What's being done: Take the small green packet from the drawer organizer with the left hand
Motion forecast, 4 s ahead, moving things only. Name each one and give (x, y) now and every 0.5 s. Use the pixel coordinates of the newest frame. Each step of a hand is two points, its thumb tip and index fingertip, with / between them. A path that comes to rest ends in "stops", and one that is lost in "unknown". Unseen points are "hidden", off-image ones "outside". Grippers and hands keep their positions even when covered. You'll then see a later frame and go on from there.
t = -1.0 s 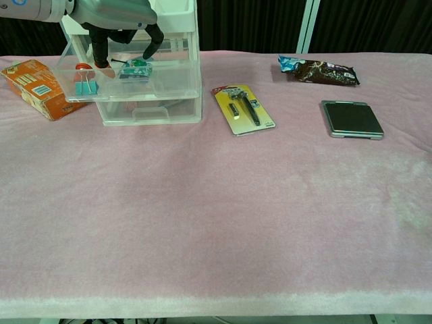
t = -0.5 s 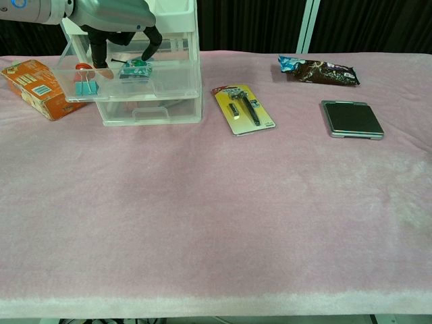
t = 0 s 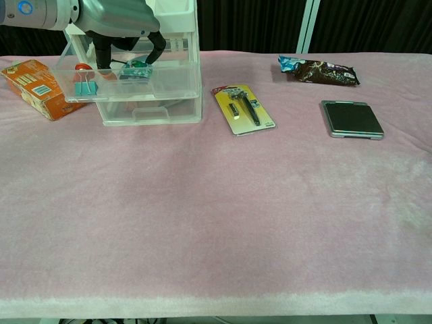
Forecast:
small green camouflage toy tank: (136, 70) (134, 72) (137, 53) (138, 14) (109, 3) (65, 61) (53, 168) (61, 196) (61, 190)
left robot hand: (115, 79)/(148, 63) (115, 79)/(142, 64) (119, 60)/(140, 43) (118, 22)/(139, 8) (83, 10)/(110, 0) (40, 75)/(67, 45) (30, 180)/(52, 158) (41, 207)/(63, 185) (24, 192)/(78, 144)

